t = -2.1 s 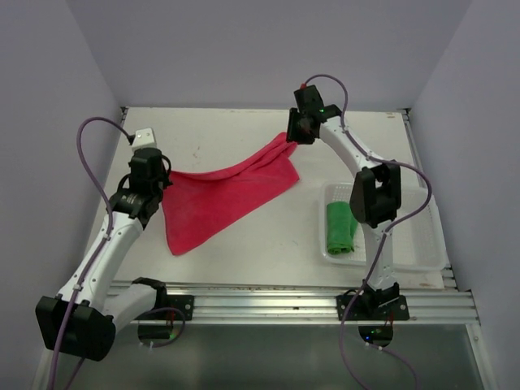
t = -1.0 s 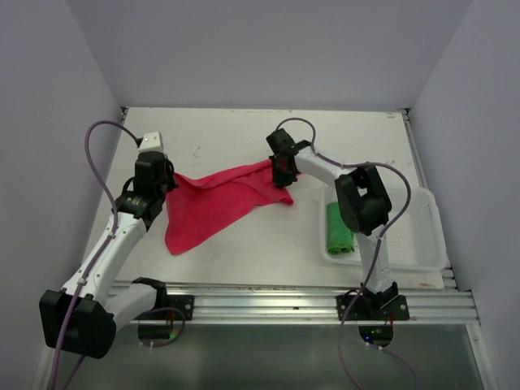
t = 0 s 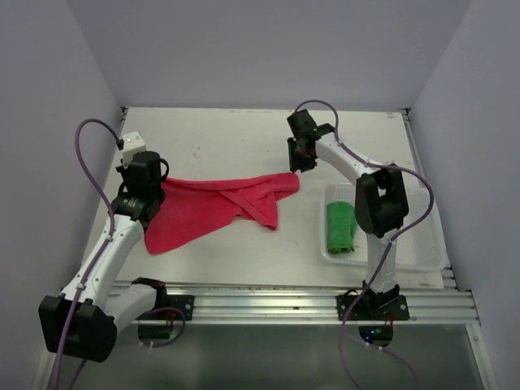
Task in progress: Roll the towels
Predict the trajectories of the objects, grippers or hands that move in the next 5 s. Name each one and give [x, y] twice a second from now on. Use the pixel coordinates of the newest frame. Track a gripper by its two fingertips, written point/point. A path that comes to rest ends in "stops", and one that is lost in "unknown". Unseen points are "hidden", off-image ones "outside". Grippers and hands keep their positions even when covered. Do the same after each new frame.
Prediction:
red towel: [214, 208] [209, 209] [209, 209] [209, 208] [220, 188] [228, 174] [223, 188] [221, 204] [229, 206] [223, 201] [223, 198]
robot's left gripper: [133, 175]/[133, 175] [137, 174]/[137, 174] [144, 174]/[144, 174] [147, 175]/[147, 175] [143, 164]/[143, 164] [120, 154]/[120, 154] [97, 174]/[97, 174] [95, 191]/[95, 191] [113, 180]/[113, 180] [119, 174]/[119, 174] [127, 178]/[127, 178]
robot's right gripper: [294, 171]/[300, 171] [285, 173]/[293, 172] [284, 174]/[291, 173] [286, 170]/[287, 170] [295, 140]/[295, 140] [316, 133]/[316, 133] [325, 147]/[325, 147] [324, 169]/[324, 169] [305, 163]/[305, 163] [292, 149]/[292, 149] [291, 145]/[291, 145]

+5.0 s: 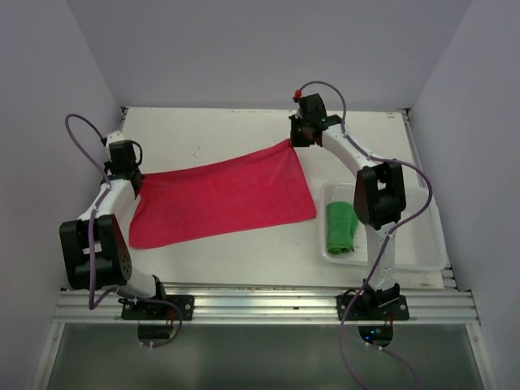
red towel: [223, 197] [223, 203] [226, 206] [227, 209] [227, 212] stops
white plastic basket: [383, 226] [383, 226] [383, 226] [383, 226] [383, 226] [383, 226] [384, 226] [386, 228] [388, 228] [388, 228] [385, 212]
rolled green towel: [341, 227] [341, 227] [341, 227] [341, 227] [341, 227] [341, 227] [342, 227] [345, 227] [347, 227] [347, 227] [346, 213]
robot's left gripper: [127, 178]/[127, 178] [127, 182]/[127, 182] [131, 194]/[131, 194] [133, 198]/[133, 198] [132, 199]/[132, 199] [137, 202]/[137, 202] [138, 206]/[138, 206] [136, 210]/[142, 205] [139, 199]/[148, 193] [148, 173]/[158, 168] [159, 165]/[171, 160]
robot's right gripper: [291, 145]/[291, 145] [296, 159]/[296, 159] [301, 163]/[301, 163] [305, 170]/[305, 170] [309, 177]/[310, 177] [313, 188]/[313, 188] [312, 190]/[314, 190] [309, 192]/[317, 192] [323, 175]/[339, 176] [370, 187]/[378, 192] [360, 197]/[369, 204]

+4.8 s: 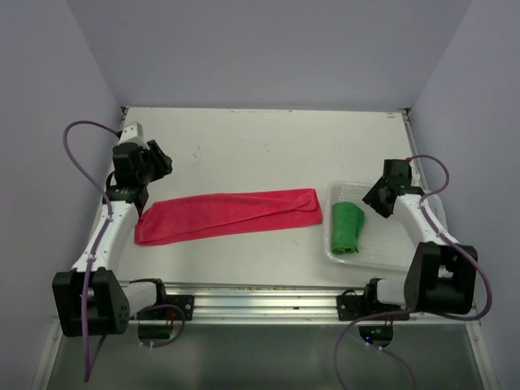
red towel: [228, 215] [228, 215] [228, 215] [228, 215] [228, 215] [231, 216] [239, 216] [247, 217] stops
white plastic basket: [388, 227] [377, 182] [357, 141] stops
rolled green towel: [347, 227] [342, 183] [326, 144] stops
robot's left gripper: [158, 163]/[170, 159] [162, 162]/[174, 158] [166, 161]/[179, 157] [168, 158]/[184, 155] [172, 168]/[188, 166] [176, 175]/[193, 173] [178, 178]/[194, 176] [185, 179]/[202, 178] [186, 180]/[204, 179] [189, 180]/[206, 180] [191, 180]/[207, 180]
robot's right gripper: [367, 202]/[376, 209] [345, 155]/[355, 162] [325, 121]/[335, 127] [342, 113]/[354, 117] [311, 209]/[317, 210] [310, 210]/[315, 211] [318, 211]/[322, 212] [330, 212]/[339, 216] [327, 195]/[335, 199] [323, 203]/[332, 207] [321, 201]/[326, 204]

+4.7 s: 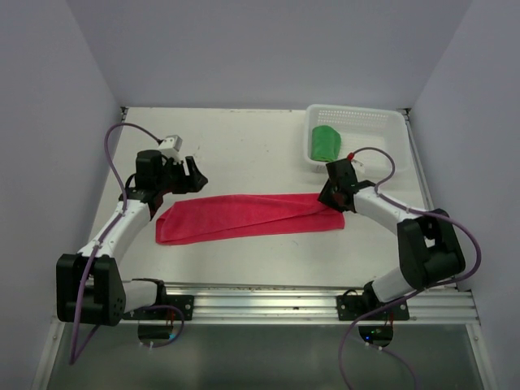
robot's right gripper: [322, 200]/[330, 204] [321, 202]/[323, 203] [324, 194]/[324, 194] [326, 209]/[326, 209] [326, 226]/[333, 228] [333, 211]/[338, 213] [336, 202]/[341, 204] [336, 201]/[339, 202] [338, 192]/[338, 192] [334, 190]/[340, 192] [335, 185]/[338, 186]

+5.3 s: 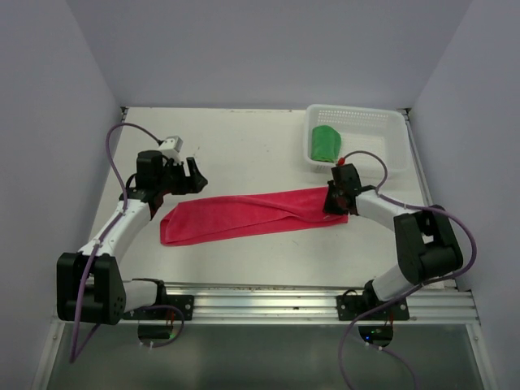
red towel: [253, 215] [268, 215] [283, 216] stops
robot's left gripper: [187, 181]/[206, 181] [185, 181]/[205, 181] [187, 191]/[204, 189] [163, 181]/[189, 175] [144, 182]/[171, 172] [135, 180]/[163, 168] [137, 180]/[165, 168] [146, 178]/[174, 169] [169, 189]/[193, 181] [186, 204]/[205, 196] [201, 216]/[213, 206]
robot's right gripper: [324, 209]/[327, 209] [344, 210]/[348, 212] [349, 204]/[359, 209] [274, 207]/[280, 207] [205, 225]/[210, 223] [199, 235]/[205, 233] [206, 234]/[206, 234] [216, 219]/[216, 219] [234, 212]/[234, 212] [243, 204]/[243, 204] [242, 206]/[242, 206]

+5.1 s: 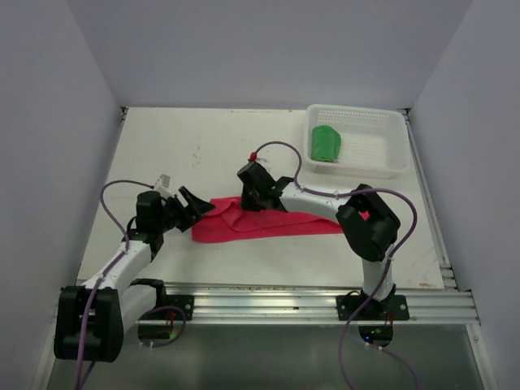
robot's left gripper: [202, 216]/[214, 206] [211, 219]/[222, 210] [215, 219]/[225, 212] [213, 215]/[222, 209] [213, 211]/[221, 206] [210, 213]/[218, 208] [210, 214]/[215, 210] [212, 210]/[214, 209] [214, 208]/[214, 208] [206, 203]/[206, 203] [209, 207]/[209, 207]
robot's right gripper: [242, 206]/[242, 206] [244, 207]/[244, 207] [243, 207]/[243, 207] [244, 209]/[244, 209] [243, 210]/[243, 210] [242, 211]/[242, 211] [241, 212]/[241, 212] [236, 212]/[236, 212] [229, 218]/[229, 218] [223, 224]/[224, 223] [243, 210]/[253, 208]

